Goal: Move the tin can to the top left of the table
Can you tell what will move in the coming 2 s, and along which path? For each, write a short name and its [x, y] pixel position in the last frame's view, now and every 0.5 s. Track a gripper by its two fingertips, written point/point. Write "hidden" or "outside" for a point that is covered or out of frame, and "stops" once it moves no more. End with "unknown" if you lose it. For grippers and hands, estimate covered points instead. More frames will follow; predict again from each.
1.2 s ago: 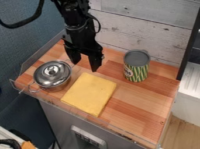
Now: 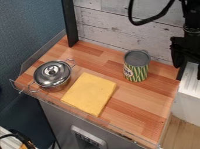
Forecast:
green striped tin can: [137, 66] [133, 65] [121, 63] [100, 59] [80, 55]
black robot gripper: [177, 68]/[199, 80] [159, 64]/[179, 74] [138, 61]/[156, 69] [115, 59]/[131, 66] [92, 58]/[107, 63]

